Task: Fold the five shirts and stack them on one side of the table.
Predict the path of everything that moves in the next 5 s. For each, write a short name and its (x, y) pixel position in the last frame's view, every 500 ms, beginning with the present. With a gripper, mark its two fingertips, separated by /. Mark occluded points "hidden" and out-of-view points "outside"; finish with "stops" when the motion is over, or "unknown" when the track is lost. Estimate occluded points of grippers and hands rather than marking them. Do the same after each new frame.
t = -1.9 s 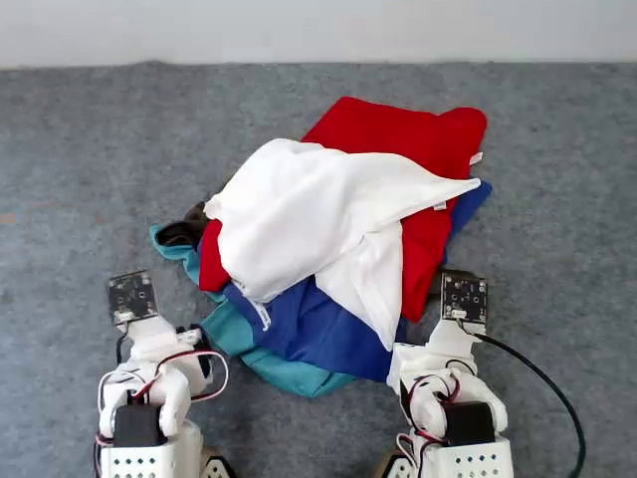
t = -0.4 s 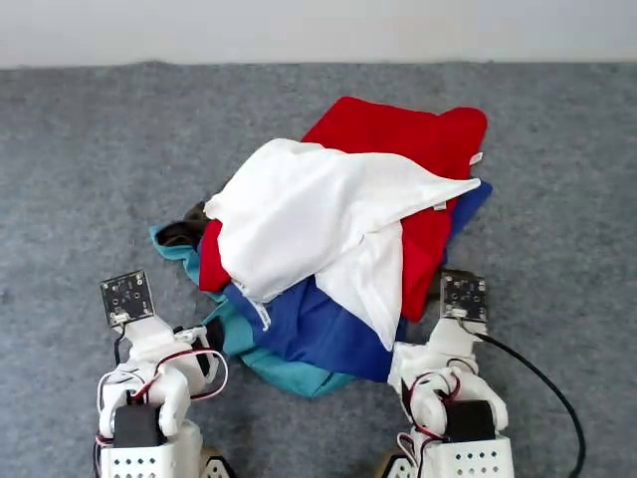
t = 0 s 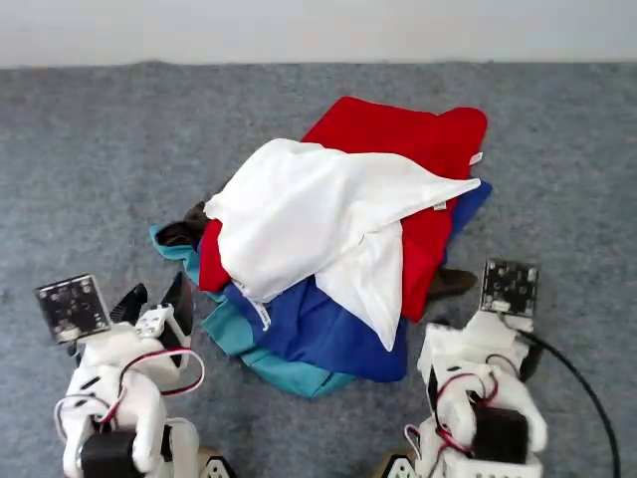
white printed shirt: (328, 224) (328, 224) (328, 224) (327, 224) (326, 221) (355, 210) (508, 214) (592, 284) (592, 289) (576, 288) (549, 292)
red shirt: (366, 199) (366, 199) (366, 199) (366, 199) (366, 199) (366, 199) (366, 199) (366, 199) (378, 193) (247, 168) (127, 183)
dark blue shirt: (336, 274) (336, 274) (336, 274) (336, 274) (336, 274) (336, 274) (336, 274) (336, 274) (336, 267) (219, 233) (127, 231)
dark brown shirt: (309, 237) (309, 237) (309, 237) (309, 237) (309, 237) (309, 237) (309, 237) (309, 237) (309, 237) (222, 215) (134, 221)
left gripper: (142, 284)/(182, 271) (123, 276)/(154, 266) (121, 284)/(157, 281) (110, 285)/(147, 281) (99, 287)/(138, 282) (115, 274)/(160, 271) (194, 211)/(263, 214) (309, 214)/(364, 231) (320, 225)/(331, 229) (174, 169)/(186, 170) (98, 158)/(122, 154)
right gripper: (434, 323)/(448, 321) (342, 241)/(366, 237) (261, 254)/(297, 224) (258, 235)/(280, 218) (261, 210)/(271, 204) (348, 154)/(358, 151) (602, 129)/(612, 132) outside (582, 207)/(592, 211) (546, 194)/(557, 196) (493, 192)/(504, 194)

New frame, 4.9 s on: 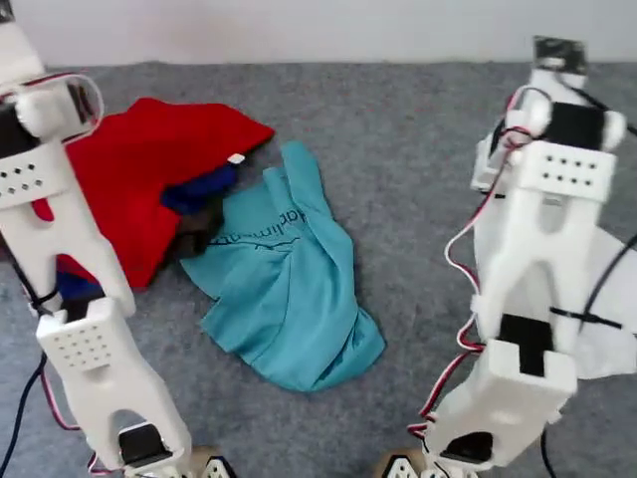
white printed shirt: (550, 292) (545, 292) (545, 292) (545, 292) (545, 292) (545, 292) (534, 284) (411, 252) (353, 243) (357, 254) (380, 270)
teal printed shirt: (283, 278) (283, 278) (283, 277) (283, 276) (286, 275) (257, 225) (87, 172) (64, 193) (74, 213) (78, 223) (101, 232)
left gripper: (52, 149)/(72, 142) (284, 194)/(323, 201) (243, 178)/(286, 182) (202, 162)/(249, 163) (253, 203)/(278, 205) (221, 173)/(232, 175) (45, 141)/(55, 137) (19, 145)/(58, 123) (50, 151)/(106, 124) (93, 157)/(153, 135) (205, 186)/(265, 185)
right gripper: (495, 191)/(506, 193) (486, 197)/(497, 199) (486, 197)/(497, 199) (486, 197)/(497, 199) (486, 197)/(497, 199) (486, 197)/(497, 199) (453, 197)/(464, 198) (324, 152)/(335, 148) (336, 168)/(347, 166) (457, 233)/(467, 236) (558, 294)/(581, 303)

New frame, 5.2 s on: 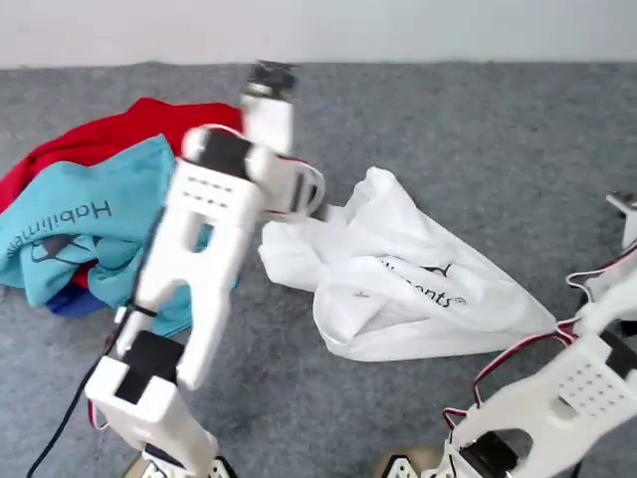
white printed shirt: (395, 278) (395, 278) (395, 278) (395, 278) (396, 277) (402, 272) (392, 257) (361, 248) (353, 246) (380, 260) (410, 293)
left gripper: (269, 204)/(326, 215) (364, 221)/(412, 238) (369, 214)/(398, 225) (329, 174)/(379, 178) (286, 191)/(333, 194) (301, 252)/(334, 260) (288, 222)/(303, 227) (236, 187)/(282, 186) (184, 188)/(247, 180) (222, 209)/(278, 213) (235, 214)/(294, 225)
right gripper: (593, 317)/(625, 329) (567, 281)/(599, 291) (504, 271)/(537, 270) (413, 241)/(440, 232) (387, 249)/(399, 243) (466, 214)/(478, 213) (529, 193)/(553, 194) (443, 185)/(472, 175) (383, 238)/(406, 224) (458, 257)/(470, 252) (489, 331)/(499, 328)

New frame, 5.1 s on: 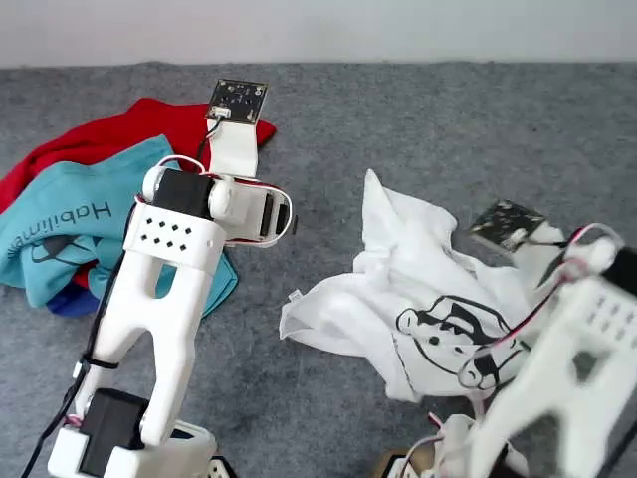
white printed shirt: (416, 301) (413, 311) (400, 313) (399, 315) (409, 319) (419, 323) (426, 328) stops
left gripper: (236, 214)/(296, 226) (286, 263)/(331, 277) (315, 298)/(337, 309) (299, 299)/(309, 304) (271, 292)/(280, 297) (242, 285)/(251, 290) (245, 282)/(255, 287) stops
right gripper: (492, 349)/(502, 346) (485, 332)/(507, 338) (467, 273)/(497, 270) (464, 249)/(490, 238) (483, 265)/(502, 256) (502, 281)/(514, 275) (520, 299)/(540, 293) (507, 266)/(531, 262) (495, 249)/(519, 245) (497, 248)/(518, 245) (502, 246)/(519, 244)

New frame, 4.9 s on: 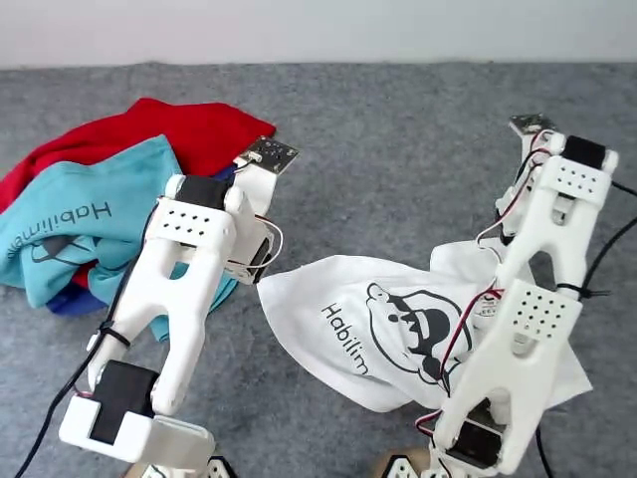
white printed shirt: (426, 328) (426, 328) (431, 321) (447, 302) (445, 307) stops
left gripper: (246, 281)/(256, 285) (246, 281)/(256, 285) (243, 275)/(258, 279) (249, 241)/(285, 244) (311, 204)/(356, 200) (320, 235)/(340, 237) (324, 265)/(340, 270) (312, 221)/(338, 224) (306, 233)/(327, 240) (300, 244)/(315, 256) (297, 253)/(308, 265)
right gripper: (503, 245)/(521, 243) (500, 248)/(512, 246) (515, 229)/(526, 229) (563, 188)/(574, 192) (529, 205)/(540, 209) stops

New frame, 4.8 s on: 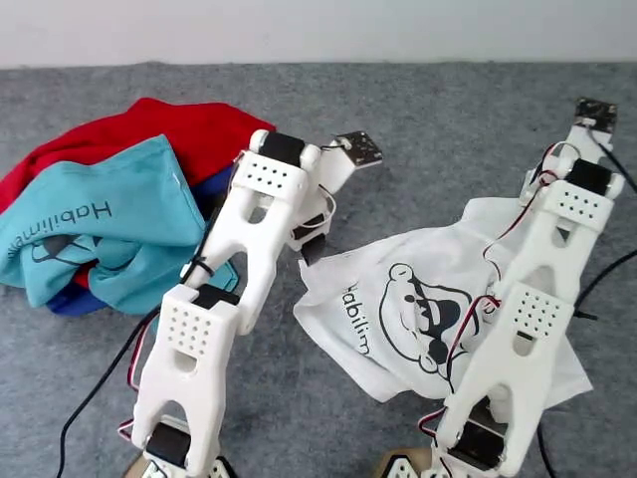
white printed shirt: (445, 310) (443, 308) (450, 294) (463, 271) (475, 249) (471, 233) (464, 218) (456, 204) (453, 242) (446, 262) (438, 263)
left gripper: (297, 251)/(309, 265) (297, 257)/(306, 265) (286, 225)/(294, 235) (266, 170)/(275, 185) (246, 114)/(257, 135) (263, 88)/(274, 104) (290, 69)/(301, 78) (317, 50)/(328, 53) (297, 139)/(309, 145) (274, 187)/(283, 193) (271, 219)/(279, 225)
right gripper: (527, 205)/(538, 209) (527, 205)/(538, 209) outside outside outside outside outside (622, 85)/(633, 84) (585, 151)/(596, 149) (518, 277)/(529, 277) (490, 341)/(501, 345)

